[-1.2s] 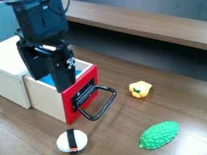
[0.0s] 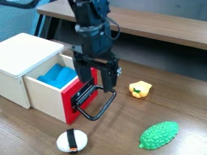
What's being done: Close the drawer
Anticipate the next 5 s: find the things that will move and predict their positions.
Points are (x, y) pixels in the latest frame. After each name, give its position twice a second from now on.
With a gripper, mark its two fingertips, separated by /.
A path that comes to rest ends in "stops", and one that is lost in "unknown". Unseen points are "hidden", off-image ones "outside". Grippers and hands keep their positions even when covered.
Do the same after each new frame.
red-fronted wooden drawer with black handle: (65, 89) (65, 89) (65, 89) (62, 88) (54, 84) (45, 81) (39, 78) (32, 74) (30, 73) stops
blue cloth: (59, 78) (59, 78) (59, 78) (56, 77) (48, 74) (39, 71) (33, 69) hidden hidden hidden hidden
black robot gripper: (85, 81)/(108, 91) (85, 91)/(107, 99) (85, 94)/(106, 101) (82, 95)/(103, 102) (72, 92)/(93, 99) (59, 84)/(81, 92) (49, 78)/(71, 87) (40, 78)/(61, 89) (46, 81)/(66, 92) (51, 76)/(72, 86) (44, 66)/(68, 74)

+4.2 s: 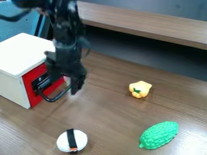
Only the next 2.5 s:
black robot gripper: (54, 82)/(75, 94) (48, 72)/(70, 82) (42, 62)/(66, 70) (39, 58)/(64, 64) stops

